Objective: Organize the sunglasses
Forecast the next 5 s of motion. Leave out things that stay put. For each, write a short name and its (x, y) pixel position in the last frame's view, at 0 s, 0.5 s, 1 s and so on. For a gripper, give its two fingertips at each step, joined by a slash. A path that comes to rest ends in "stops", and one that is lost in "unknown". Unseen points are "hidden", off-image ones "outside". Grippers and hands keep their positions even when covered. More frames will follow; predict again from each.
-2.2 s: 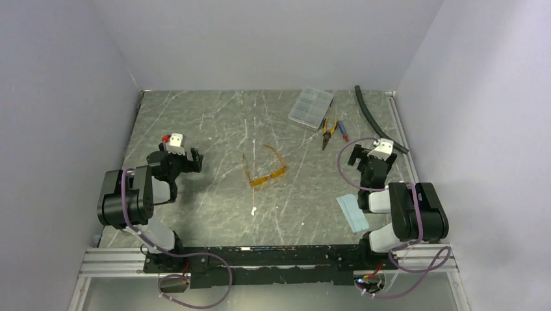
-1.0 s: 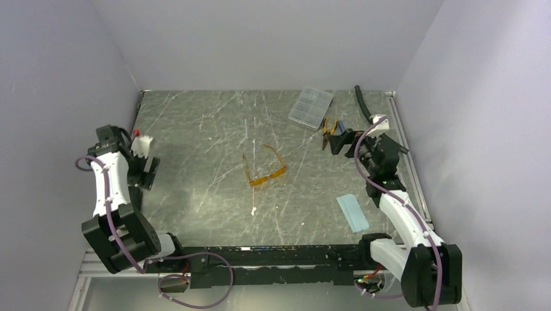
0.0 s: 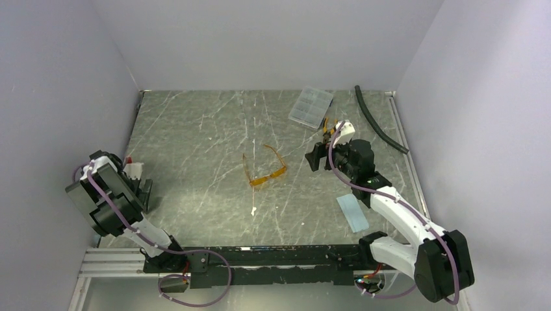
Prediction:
black glasses case with tan lining: (134, 197) (158, 182) (217, 146) (247, 164) (244, 168) (244, 167) (246, 163) (247, 165) (248, 162) (246, 157) (243, 157)
robot's left gripper: (123, 211)/(147, 212) (138, 208)/(152, 207) (217, 144)/(225, 154) (250, 162)/(253, 175) (248, 167)/(248, 183) (243, 162)/(245, 187) (237, 155)/(243, 179) (236, 153)/(242, 176) (239, 158)/(244, 172) (232, 151)/(238, 163) (224, 143)/(233, 154)
robot's right gripper: (306, 155)/(327, 148) (302, 155)/(322, 147) (273, 161)/(289, 145) (253, 165)/(263, 143) (248, 170)/(250, 154) (247, 170)/(249, 154) (249, 160)/(255, 149) (249, 162)/(255, 152) (250, 160)/(256, 150) stops

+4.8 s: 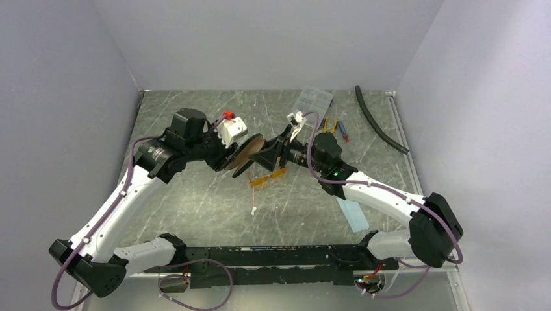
black glasses case with tan lining: (244, 155) (239, 161) (237, 166) (219, 171) (211, 179) (211, 182) (210, 180) stops
light blue cleaning cloth: (352, 213) (352, 213) (352, 213) (352, 213) (352, 213) (352, 213) (352, 213) (352, 213) (343, 211) (304, 218) (284, 225)
robot's left gripper: (227, 145)/(235, 157) (224, 139)/(234, 152) (236, 159)/(237, 160) (216, 154)/(217, 155) (203, 166)/(204, 167) (206, 166)/(208, 171) (203, 158)/(212, 174) (202, 154)/(212, 172) (200, 156)/(211, 174) (201, 159)/(212, 177) (214, 167)/(222, 188)
robot's right gripper: (249, 156)/(256, 147) (246, 165)/(252, 156) (247, 169)/(251, 157) (259, 156)/(277, 144) (310, 160)/(334, 161) (324, 178)/(346, 183) (333, 191)/(349, 197) (339, 199)/(342, 201) (331, 200)/(331, 200) (290, 218)/(290, 218) (259, 232)/(269, 224)

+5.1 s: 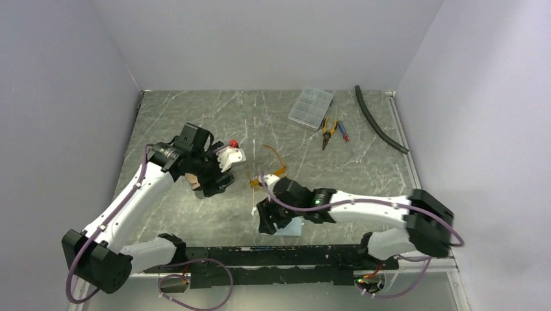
light blue cleaning cloth: (282, 226) (282, 226) (282, 226) (282, 226) (282, 226) (279, 225) (272, 224) (270, 225) (268, 226) (265, 222) (253, 189)
robot's left gripper: (219, 169)/(225, 191) (251, 216)/(245, 231) (265, 226)/(260, 237) (266, 230)/(262, 239) (265, 231)/(262, 239) (261, 228)/(261, 228) (249, 218)/(249, 218) (248, 222)/(248, 222) (246, 225)/(246, 225) (245, 226)/(245, 226) (241, 197)/(241, 197)
robot's right gripper: (260, 230)/(270, 221) (305, 214)/(317, 215) (301, 199)/(324, 193) (300, 201)/(321, 191) (301, 193)/(323, 184) (297, 192)/(313, 181) (283, 234)/(289, 220) (278, 241)/(283, 225) (278, 237)/(280, 229) (275, 236)/(276, 236) (270, 189)/(270, 188)

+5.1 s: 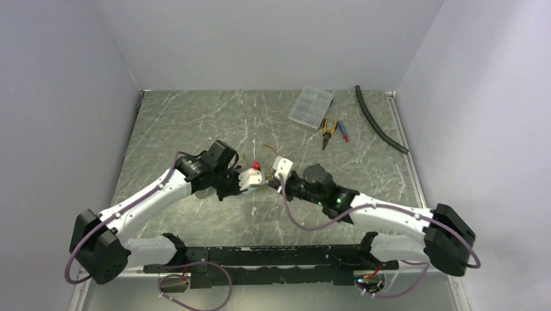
light blue cleaning cloth: (251, 186) (224, 170) (213, 168) (211, 166) (210, 172) (212, 175) (213, 176) (214, 178) (212, 177) stops
robot's left gripper: (238, 194)/(238, 194) (204, 172)/(204, 172) (193, 168)/(193, 168) (194, 174)/(194, 174) (199, 183)/(199, 183) (200, 187)/(200, 187) (200, 189)/(200, 189) (201, 190)/(201, 190) (200, 187)/(203, 194) (195, 169)/(203, 182) (183, 169)/(196, 178)
robot's right gripper: (268, 184)/(268, 184) (236, 157)/(236, 157) (224, 154)/(224, 154) (223, 155)/(223, 155) (227, 166)/(227, 165) (228, 170)/(228, 169) (231, 172)/(230, 170) (231, 174)/(231, 171) (232, 170)/(231, 167) (233, 165)/(233, 162) (238, 164)/(239, 154)

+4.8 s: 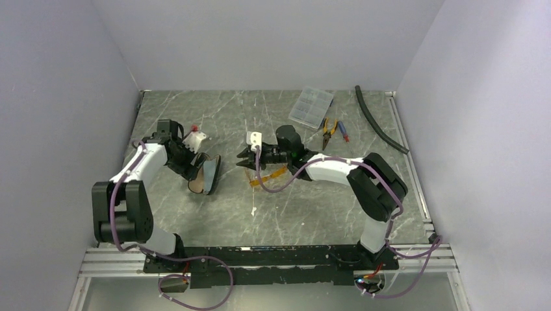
black glasses case with tan lining: (204, 175) (204, 174) (228, 174) (238, 174) (238, 179) (225, 173) (216, 179) (215, 182) (212, 180) stops
light blue cleaning cloth: (210, 175) (210, 175) (229, 177) (239, 177) (241, 178) (226, 175) (217, 182) (215, 185) (214, 183) stops
orange sunglasses: (265, 169) (265, 169) (265, 169) (265, 169) (265, 169) (265, 169) (265, 169) (265, 169) (268, 171) (264, 155) (265, 149)
robot's left gripper: (180, 167)/(196, 178) (193, 172)/(196, 174) (220, 167)/(220, 167) (232, 163)/(232, 163) (236, 167)/(236, 167) (217, 165)/(217, 165) (199, 170)/(199, 170) (203, 169)/(203, 171) (203, 165)/(207, 173) (222, 146)/(229, 165) (244, 156)/(248, 181)
robot's right gripper: (236, 164)/(237, 157) (242, 165)/(244, 155) (252, 170)/(255, 159) (259, 165)/(265, 155) (261, 172)/(267, 162) (266, 164)/(274, 155) (272, 160)/(283, 152) (276, 161)/(282, 157) (281, 162)/(282, 161) (278, 148)/(279, 148) (276, 145)/(276, 145)

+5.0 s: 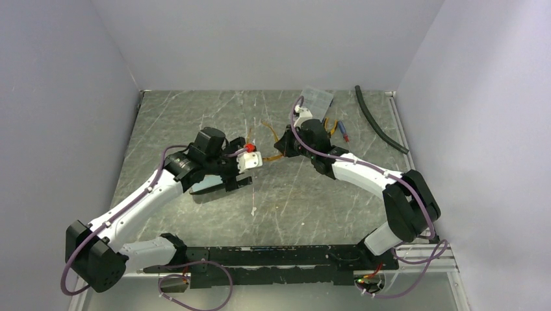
orange sunglasses: (265, 149) (264, 152) (265, 159) (271, 169) (271, 178) (271, 180) (271, 180) (271, 180) (263, 181) (256, 183) (255, 182)
robot's left gripper: (244, 157)/(248, 182) (248, 157)/(251, 178) (251, 164)/(252, 178) (234, 159)/(240, 180) (244, 170)/(248, 186) (250, 175)/(253, 186) (258, 188)/(258, 196) (258, 189)/(258, 193) (258, 192)/(258, 192) (254, 188)/(253, 195) (244, 180)/(243, 189)
robot's right gripper: (276, 145)/(276, 145) (269, 148)/(269, 148) (271, 152)/(272, 151) (283, 161)/(283, 161) (283, 174)/(285, 173) (277, 177)/(285, 174) (286, 160)/(291, 159) (286, 161)/(286, 161) (274, 167)/(274, 167) (269, 174)/(269, 173) (269, 173)/(269, 173)

